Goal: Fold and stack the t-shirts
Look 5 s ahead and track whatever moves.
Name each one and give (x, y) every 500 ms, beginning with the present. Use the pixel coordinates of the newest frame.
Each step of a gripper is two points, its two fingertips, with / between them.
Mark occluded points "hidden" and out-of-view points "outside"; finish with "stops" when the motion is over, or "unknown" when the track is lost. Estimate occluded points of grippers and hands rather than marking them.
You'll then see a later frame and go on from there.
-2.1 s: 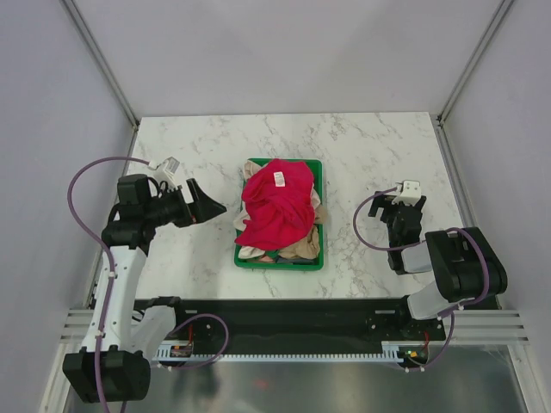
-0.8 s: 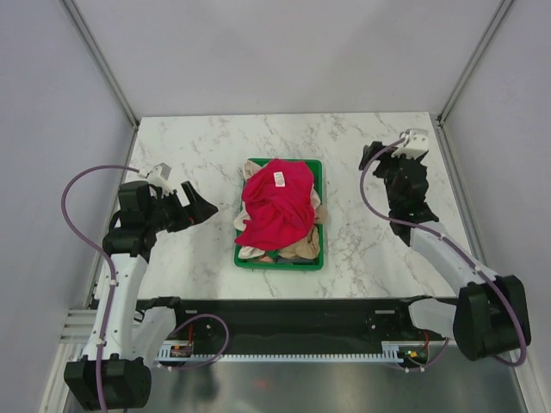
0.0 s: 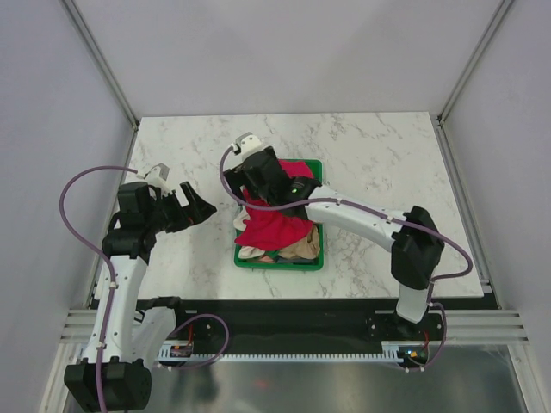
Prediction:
red t-shirt: (277, 205) (277, 205) (280, 198) (315, 170) (366, 192) (360, 209) (357, 216) (356, 219) (362, 222) (365, 231) (365, 232)
green bin of clothes: (279, 214) (279, 214) (279, 214) (279, 214) (279, 214) (270, 207) (246, 190) (188, 156) stops
robot's left gripper: (192, 216)/(214, 208) (191, 215)/(213, 208) (190, 215)/(213, 208) (189, 216)/(212, 207) (222, 211)/(244, 204) (246, 211)/(247, 211) (201, 186)/(202, 186) (137, 156)/(158, 150) (225, 141)/(254, 141) (290, 194)/(314, 198) (308, 180)/(322, 181)
robot's right gripper: (238, 187)/(265, 172) (251, 191)/(262, 184) (260, 180)/(260, 180) (394, 104)/(394, 104) (409, 145)/(409, 145) (415, 154)/(415, 154) (381, 162)/(381, 162) (351, 184)/(351, 184) (403, 190)/(414, 195) (392, 201)/(421, 216) (378, 204)/(409, 217)

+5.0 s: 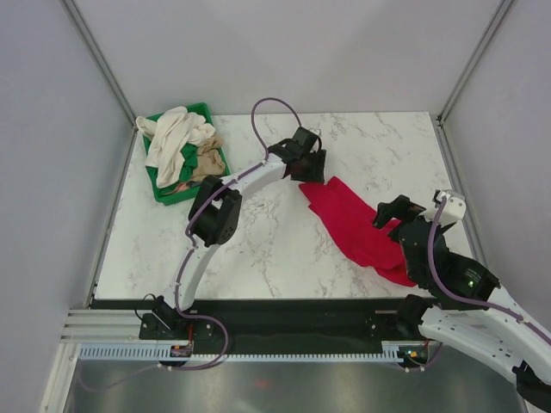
red t-shirt: (365, 232) (357, 230) (286, 197) (268, 204) (268, 204) (268, 205) (277, 213) (294, 227) (311, 241) stops
robot's left gripper: (308, 180)/(323, 181) (301, 183)/(301, 183) (232, 162)/(232, 162) (231, 229)/(231, 229) (226, 227)/(226, 227) (226, 227)/(226, 227) (224, 226)/(224, 226) (207, 196)/(207, 196) (220, 232)/(222, 232) stops
robot's right gripper: (379, 204)/(409, 217) (376, 204)/(395, 210) (395, 173)/(405, 178) (324, 203)/(351, 208) (328, 197)/(343, 204) (322, 202)/(332, 208) (335, 178)/(335, 178) (387, 135)/(416, 145) (374, 186)/(402, 198) (342, 193)/(367, 200) (335, 183)/(357, 187)

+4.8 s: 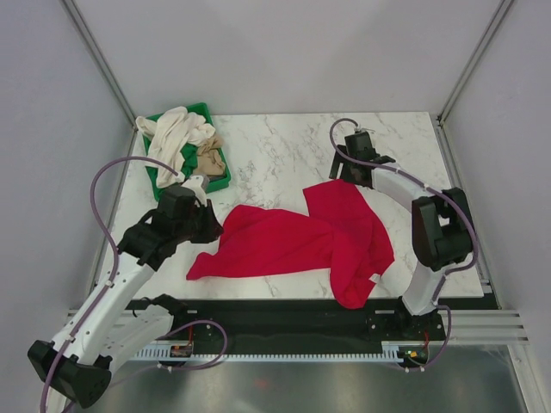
red t-shirt: (308, 243) (308, 243) (312, 233) (332, 191) (341, 190) (373, 228) (380, 239) (379, 239) (374, 225) (343, 204) (338, 214)
robot's left gripper: (220, 229)/(222, 229) (218, 228)/(222, 228) (216, 226)/(220, 226) (221, 216)/(233, 215) (262, 204)/(274, 204) (294, 189)/(308, 188) (319, 213)/(334, 215) (340, 209)/(342, 209) (318, 182)/(318, 182) (239, 231)/(253, 232) (246, 235)/(268, 233)
robot's right gripper: (336, 175)/(359, 181) (337, 184)/(356, 187) (340, 180)/(340, 180) (389, 145)/(389, 145) (385, 189)/(385, 189) (428, 179)/(428, 179) (420, 177)/(420, 177) (420, 177)/(420, 177) (421, 163)/(421, 163) (432, 137)/(432, 137) (405, 170)/(405, 170)

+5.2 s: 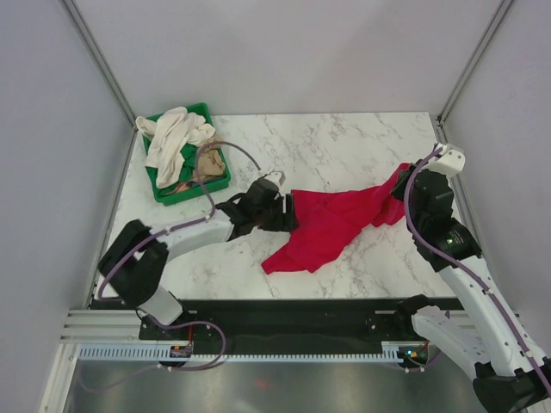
red t-shirt: (337, 219) (337, 219) (330, 219) (334, 185) (343, 196) (357, 199) (357, 201) (356, 202) (356, 202) (353, 203) (343, 204)
robot's left gripper: (280, 223)/(298, 224) (321, 206)/(334, 208) (320, 208)/(320, 208) (267, 170)/(269, 171) (239, 218)/(256, 222) (292, 231)/(307, 236) (313, 228)/(324, 231) (298, 226)/(313, 231) (303, 232)/(308, 233) (303, 232)/(303, 232) (257, 221)/(278, 226)
robot's right gripper: (401, 171)/(401, 171) (398, 173)/(398, 173) (398, 175)/(398, 175) (412, 118)/(412, 118) (418, 116)/(418, 116) (405, 119)/(405, 119) (405, 126)/(405, 126) (401, 131)/(401, 131) (400, 133)/(400, 133) (401, 133)/(401, 133) (410, 130)/(410, 130)

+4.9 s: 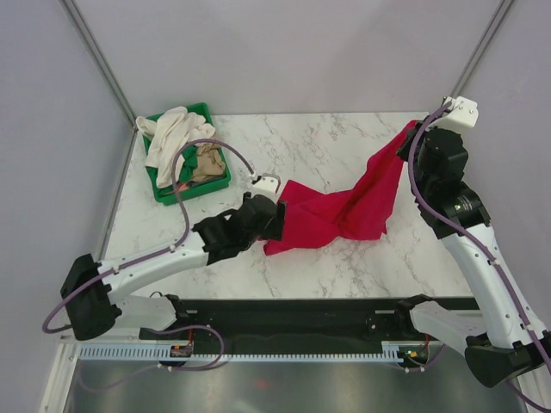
red t-shirt: (343, 203) (337, 207) (337, 208) (337, 208) (336, 189) (337, 198) (339, 214) (337, 228) (318, 228) (298, 224) (297, 224)
robot's left gripper: (265, 218)/(284, 223) (237, 239)/(253, 240) (252, 241)/(265, 242) (268, 241)/(268, 241) (258, 195)/(258, 195) (208, 171)/(208, 171) (160, 164)/(160, 164) (122, 151)/(122, 151) (223, 127)/(223, 127) (211, 160)/(238, 163) (171, 162)/(198, 156)
robot's right gripper: (411, 129)/(411, 129) (402, 137)/(402, 137) (399, 140)/(399, 140) (398, 143)/(398, 143) (418, 133)/(418, 133) (478, 132)/(478, 132) (537, 131)/(537, 131) outside (404, 64)/(404, 64) (360, 104)/(389, 104) (344, 144)/(369, 150)

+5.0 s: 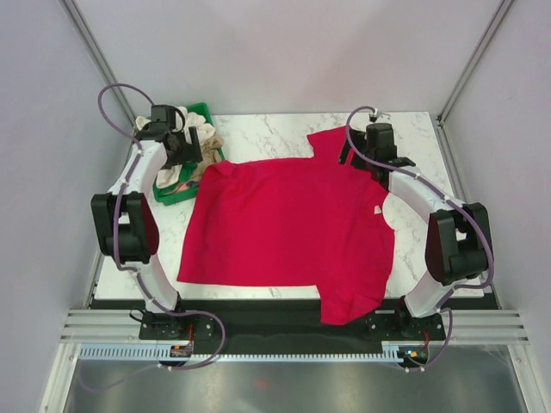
green bin of clothes: (186, 154) (171, 151) (156, 150) (154, 150) (152, 151) (142, 155) stops
robot's left gripper: (172, 166)/(199, 161) (152, 179)/(173, 169) (125, 169)/(149, 157) (174, 140)/(202, 134) (199, 160)/(224, 157) (177, 173)/(201, 169) (216, 165)/(228, 168) (209, 177)/(220, 181) (207, 179)/(215, 181) (209, 179)/(210, 179) (191, 157)/(192, 157)
robot's right gripper: (341, 154)/(366, 160) (332, 162)/(355, 167) (323, 172)/(345, 175) (314, 177)/(337, 178) (317, 181)/(340, 182) (319, 183)/(343, 184) (322, 185)/(345, 185) (323, 187)/(347, 186) stops

